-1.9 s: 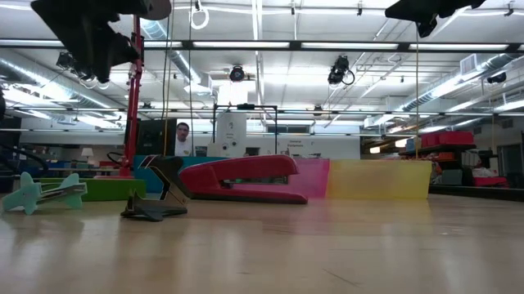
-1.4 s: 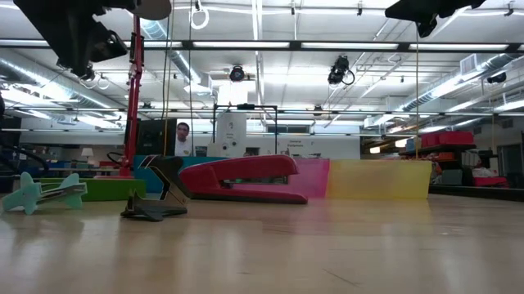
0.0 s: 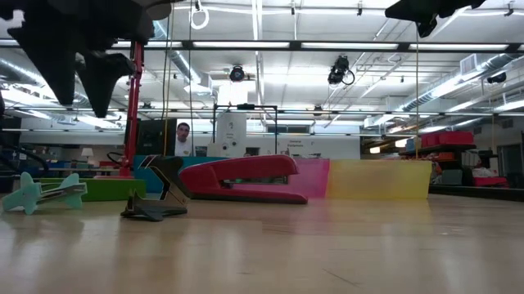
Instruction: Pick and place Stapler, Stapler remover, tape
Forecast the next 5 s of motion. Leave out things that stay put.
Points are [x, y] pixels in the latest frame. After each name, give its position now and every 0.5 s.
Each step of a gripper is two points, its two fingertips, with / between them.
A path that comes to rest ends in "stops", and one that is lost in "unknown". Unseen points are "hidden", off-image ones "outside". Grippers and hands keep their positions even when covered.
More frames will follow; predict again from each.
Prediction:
green tape roll: [90, 189] [90, 189] [90, 189] [90, 189] [90, 189] [90, 187] [91, 182] [91, 178] [120, 150] [167, 107] [189, 106]
robot's left gripper: [100, 118]/[66, 106] [104, 142]/[69, 139] [89, 182]/[53, 186] [84, 191]/[51, 193] [73, 192]/[53, 193] [72, 192]/[56, 192] [70, 192]/[55, 192] [68, 191]/[56, 190] [105, 144]/[94, 141] [164, 98]/[158, 97] [191, 108]/[188, 108]

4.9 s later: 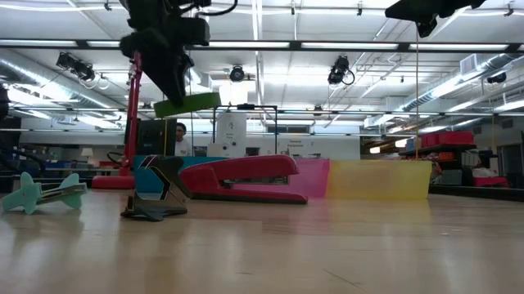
green tape roll: [187, 105] [196, 112] [200, 132] [202, 158] hidden hidden hidden hidden hidden hidden hidden
robot's left gripper: [185, 107]/[182, 107] [201, 111]/[200, 110] [202, 131]/[201, 128] [200, 164]/[200, 163] [200, 167]/[199, 165] [195, 168]/[192, 167] [195, 133]/[192, 130] [193, 111]/[186, 104] [176, 99]/[155, 87] [125, 74]/[74, 48] [62, 50]/outside

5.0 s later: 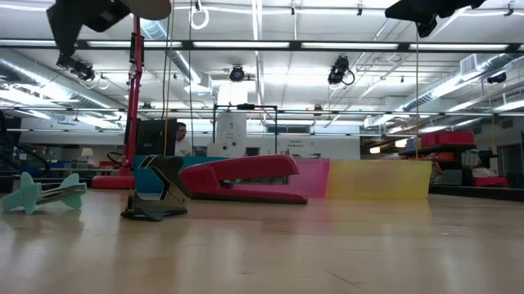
robot's left gripper: [62, 50]/outside [28, 22]/outside outside outside outside outside outside outside outside outside [48, 118]/[17, 118]

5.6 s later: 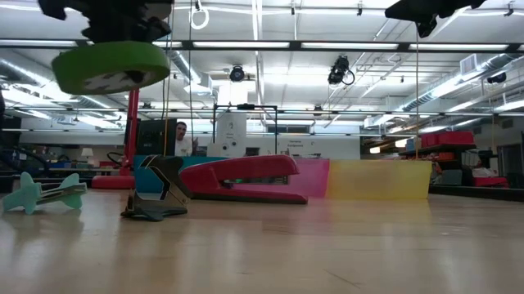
green tape roll: [111, 69] [163, 88] [195, 103] [206, 124] [206, 149] [205, 157] stops
robot's left gripper: [150, 82]/[140, 82] [188, 95]/[185, 95] [198, 103]/[197, 103] [210, 122]/[212, 123] [205, 149]/[206, 150] [202, 149]/[204, 152] [210, 143]/[212, 146] [227, 137]/[227, 139] [236, 134]/[231, 131] [230, 87]/[215, 77] [191, 83]/[166, 72]

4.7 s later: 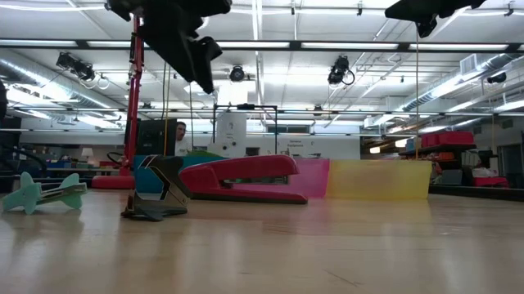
robot's left gripper: [210, 90]/[192, 79] [171, 102]/[143, 95] [113, 147]/[73, 139] [48, 143]/outside [33, 143]/outside [47, 144]/outside [55, 145]/outside [43, 179]/outside [60, 190]/outside [67, 195]/outside [78, 195]/[17, 200]

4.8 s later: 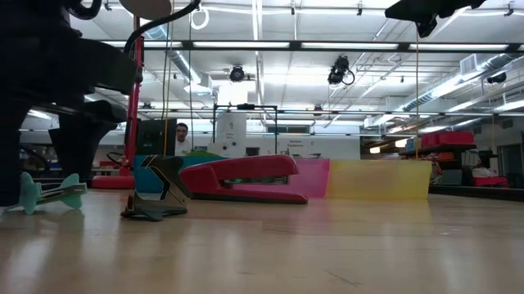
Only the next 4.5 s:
mint green staple remover: [46, 194] [41, 194] [38, 194] [60, 156] [162, 112] [216, 96] [238, 100] hidden hidden hidden
robot's left gripper: [74, 195]/[2, 204] [68, 196]/[21, 200] [63, 196]/[22, 199] [88, 157]/[51, 152] [184, 104]/[166, 96] [250, 84]/[245, 82] [255, 97]/[255, 95] [265, 91]/[269, 88] [267, 110]/[271, 107] [269, 148]/[273, 147]

